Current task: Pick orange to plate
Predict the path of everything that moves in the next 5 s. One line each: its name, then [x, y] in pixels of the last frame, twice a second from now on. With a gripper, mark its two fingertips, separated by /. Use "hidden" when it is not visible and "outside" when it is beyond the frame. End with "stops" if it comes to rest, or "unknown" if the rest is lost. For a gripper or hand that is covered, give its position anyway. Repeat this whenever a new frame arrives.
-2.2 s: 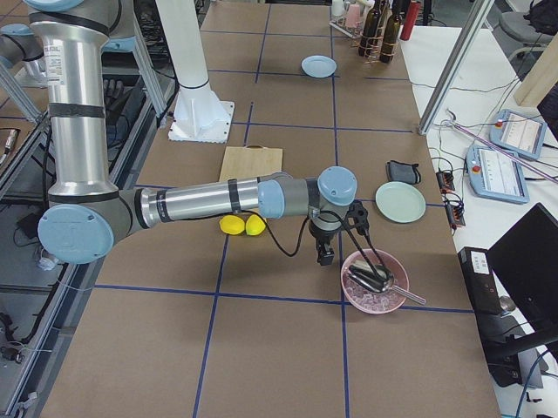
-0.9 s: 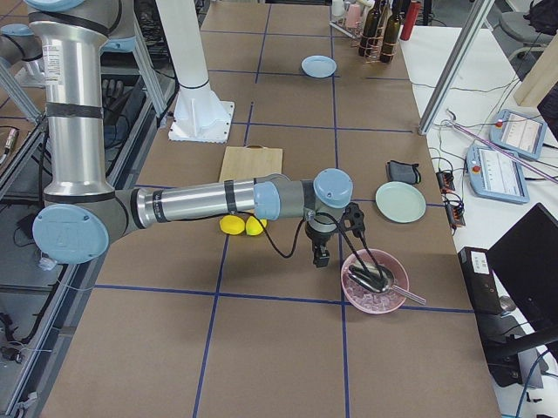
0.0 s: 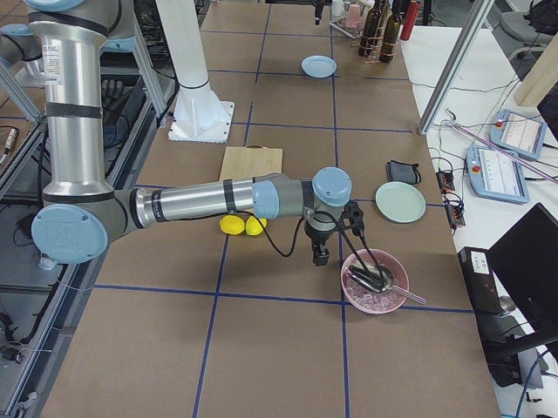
light blue plate: [318, 66] [318, 66] [318, 66] [318, 67] [317, 68] [315, 77] [310, 102] [306, 116] [304, 123] stops
left gripper: [316, 24]/[317, 21] [316, 38]/[316, 35] [315, 52]/[315, 48] [314, 61]/[315, 57] [316, 60]/[316, 57] [315, 66]/[315, 64] [308, 92]/[308, 88] [304, 103]/[304, 100] stops
right gripper: [320, 266]/[323, 260] [320, 265]/[323, 260] [320, 264]/[323, 259] [320, 263]/[323, 258] [320, 262]/[323, 256] [320, 260]/[323, 255] [320, 258]/[323, 253] [320, 253]/[322, 247] [319, 232]/[320, 226] [321, 218]/[322, 211] [323, 209]/[323, 200]

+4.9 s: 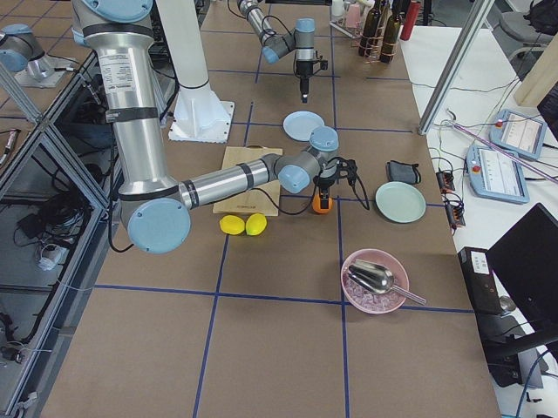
orange: [323, 204] [323, 204] [323, 204] [323, 197] [325, 177] [327, 158] [323, 144] [315, 133] [308, 123] stops
left gripper: [304, 103]/[304, 98] [304, 103]/[304, 98] [304, 103]/[304, 98] [303, 101]/[303, 97] [302, 97]/[302, 93] [300, 94]/[301, 89] [300, 87]/[301, 82] [301, 78]/[302, 74] [302, 70]/[303, 65] [303, 69]/[304, 65] [307, 66]/[308, 62]
right gripper: [323, 209]/[323, 200] [323, 210]/[323, 200] [322, 212]/[323, 200] [322, 206]/[323, 193] [322, 186]/[325, 174] [322, 167]/[327, 156] [317, 152]/[324, 142] [309, 141]/[318, 131] [302, 130]/[312, 119] [301, 131]/[312, 121] [305, 139]/[311, 131]

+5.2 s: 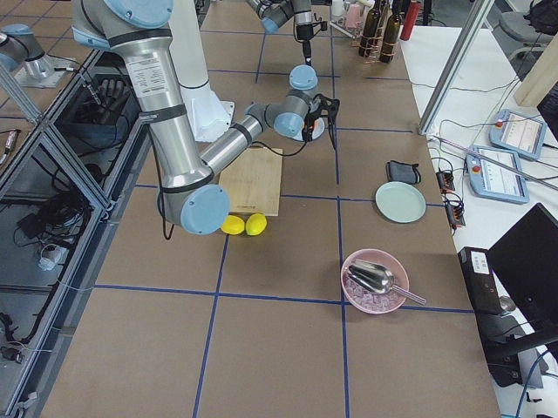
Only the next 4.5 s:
left gripper: [308, 65]/[310, 61] [308, 45]/[312, 40] [308, 24]/[315, 19] outside outside outside outside outside outside outside
right gripper: [306, 142]/[311, 135] [320, 191]/[325, 185] [333, 240]/[338, 234] [336, 260]/[341, 255] [333, 264]/[339, 260] [330, 267]/[337, 264] [329, 268]/[337, 265] [331, 266]/[338, 263] stops

